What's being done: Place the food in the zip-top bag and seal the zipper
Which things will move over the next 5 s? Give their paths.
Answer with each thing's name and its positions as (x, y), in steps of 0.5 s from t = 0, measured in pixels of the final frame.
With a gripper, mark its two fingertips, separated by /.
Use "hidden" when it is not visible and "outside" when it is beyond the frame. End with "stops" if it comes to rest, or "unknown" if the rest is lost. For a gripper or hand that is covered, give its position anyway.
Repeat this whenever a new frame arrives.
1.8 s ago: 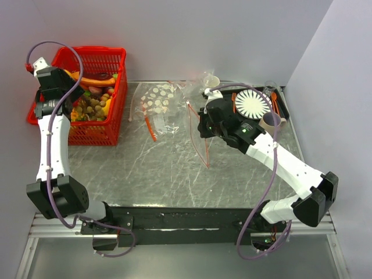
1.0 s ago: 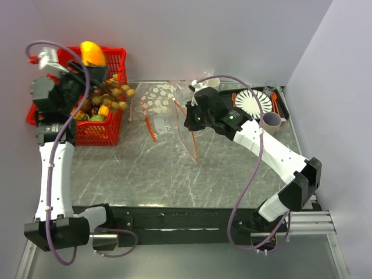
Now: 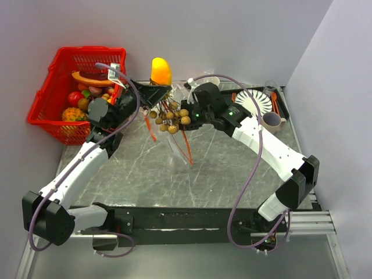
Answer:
bunch of tan longans: (170, 113) (129, 98) (105, 103) (90, 108) (93, 108) (94, 109) (94, 110) (94, 110) (93, 111) (93, 103) (96, 90)
yellow-orange mango: (161, 72) (110, 57) (82, 69) (66, 79) (71, 80) (80, 95) (85, 106) stops
robot's left gripper: (168, 86)/(171, 86) (115, 74)/(124, 69) (72, 93)/(80, 84) (69, 97)/(78, 88) (74, 96)/(83, 88) (75, 98)/(88, 87) (74, 98)/(86, 87) (84, 100)/(94, 91) (95, 101)/(95, 101) (76, 82)/(76, 82) (65, 65)/(65, 65)
robot's right gripper: (175, 127)/(175, 127) (181, 125)/(181, 125) (182, 128)/(182, 128) (183, 129)/(183, 129) (184, 130)/(184, 130) stops

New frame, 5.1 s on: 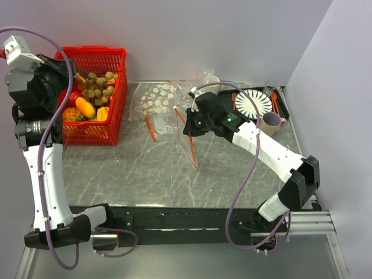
clear zip-top bag with orange zipper: (185, 137) (184, 137) (177, 135) (179, 136) (186, 137) (194, 137) (202, 138) (201, 139) (197, 139) (190, 139) (185, 137)
bunch of tan longans: (96, 87) (148, 95) (172, 111) (182, 116) (185, 122) (184, 129) (185, 133) (185, 135) (185, 139) (186, 143) (185, 143)
robot's left gripper: (72, 60)/(72, 60) (130, 66)/(130, 66) (157, 80)/(157, 80) (167, 84)/(167, 84) (177, 90)/(177, 90) (184, 100)/(184, 100) (188, 106)/(188, 106) (186, 111)/(186, 111) (181, 107)/(182, 107) (183, 114)/(183, 114) (176, 115)/(194, 113)
robot's right gripper: (184, 132)/(184, 132) (183, 132)/(183, 132) (178, 130)/(178, 130) (177, 130)/(177, 130) (182, 126)/(182, 126) (185, 123)/(185, 123) (191, 122)/(191, 122) (191, 120)/(191, 120) (189, 126)/(189, 126) (185, 123)/(185, 123) (188, 122)/(188, 122)

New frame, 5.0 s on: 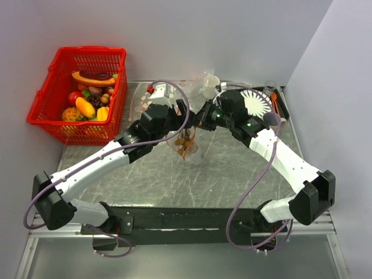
clear zip-top bag with orange zipper: (185, 137) (188, 132) (187, 127) (184, 124) (191, 125) (188, 129) (184, 131) (182, 131) (180, 131) (179, 130) (197, 125)
bunch of tan longans: (185, 143) (189, 136) (183, 131) (174, 128) (187, 132) (182, 138) (178, 139) (176, 139) (174, 139) (174, 138) (204, 135)
robot's left gripper: (176, 115)/(194, 113) (164, 113)/(181, 112) (174, 125)/(175, 125) (169, 109)/(169, 109) (175, 118)/(175, 118) (175, 120)/(175, 120) (175, 120)/(175, 120) (172, 119)/(172, 119) (171, 119)/(171, 119) (170, 119)/(170, 119) (173, 120)/(173, 120)
robot's right gripper: (188, 122)/(188, 122) (195, 117)/(195, 117) (196, 118)/(196, 118) (207, 118)/(207, 118) (207, 117)/(207, 117) (201, 126)/(204, 126) (200, 132)/(203, 133) (194, 136)/(200, 137) (194, 138)/(195, 139) (195, 136)/(195, 136) (214, 119)/(214, 119)

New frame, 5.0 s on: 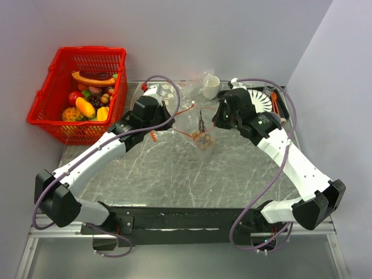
clear zip-top bag with orange zipper: (196, 125) (209, 127) (207, 133) (206, 135) (206, 137) (206, 138) (206, 138) (206, 138) (204, 139) (188, 129) (183, 134)
bunch of tan longans: (203, 135) (218, 135) (218, 141) (217, 143) (217, 144) (217, 144) (217, 144) (217, 144) (214, 145) (196, 142) (190, 141)
yellow bell pepper: (103, 114) (103, 114) hidden (103, 114) (103, 114) (103, 114) (100, 112) (92, 100) (95, 88) (135, 96) (171, 110)
robot's left gripper: (173, 120)/(173, 120) (165, 121)/(183, 119) (111, 97)/(132, 88) (69, 98)/(88, 84) (81, 107)/(100, 97) (92, 113)/(107, 105) (101, 117)/(107, 113) (84, 98)/(93, 92) (83, 85)/(93, 79) (129, 94)/(137, 90) (166, 106)/(173, 104)
robot's right gripper: (214, 119)/(214, 119) (214, 121)/(214, 121) (210, 123)/(210, 123) (207, 125)/(207, 125) (206, 127)/(206, 127) (205, 127)/(205, 127) (205, 127)/(205, 127) (205, 127)/(205, 127) (203, 128)/(203, 128) (189, 121)/(189, 121) (186, 122)/(186, 122)

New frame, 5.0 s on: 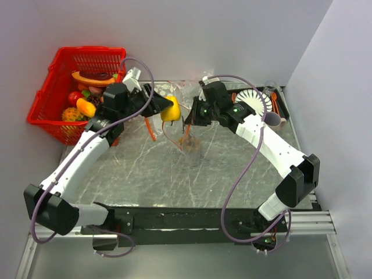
clear zip-top bag with orange zipper: (183, 134) (181, 136) (184, 135) (187, 137) (189, 139) (190, 140) (191, 140) (188, 138) stops
bunch of tan longans: (189, 141) (190, 143) (195, 143) (197, 143) stops
yellow-orange mango: (87, 108) (87, 108) hidden hidden (87, 109) (92, 104) (102, 95) (134, 110) (172, 131) (182, 138) (180, 140)
yellow bell pepper: (170, 109) (178, 133) (187, 142) (190, 144) (190, 146) stops
robot's left gripper: (164, 105)/(172, 103) (167, 118)/(180, 115) (142, 99)/(159, 94) (73, 99)/(91, 86) (74, 109)/(90, 98) (80, 109)/(89, 103) (85, 89)/(96, 81) (163, 113)/(171, 111) (175, 122)/(189, 121) (166, 106)/(185, 106) (90, 89)/(110, 79)
robot's right gripper: (186, 122)/(186, 122) (188, 123)/(188, 123) (190, 124)/(190, 124) (191, 126)/(191, 126) (190, 128)/(190, 128) (191, 129)/(191, 129) (191, 129)/(191, 129) (188, 126)/(188, 126) (190, 124)/(190, 124) stops

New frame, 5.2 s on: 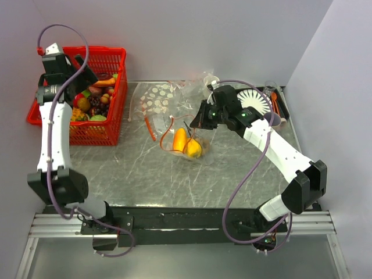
bunch of red lychees: (102, 94) (102, 94) (102, 94) (102, 96) (101, 96) (101, 96) (101, 96) (81, 87) (93, 84) (128, 90) (159, 98)
robot's left gripper: (75, 89)/(95, 77) (78, 97)/(95, 85) (90, 107)/(104, 95) (98, 104)/(100, 102) (81, 88)/(89, 82) (86, 98)/(102, 88) (96, 98)/(97, 97) (73, 71)/(73, 71) (77, 62)/(77, 62) (133, 64)/(133, 64) (163, 86)/(163, 86)

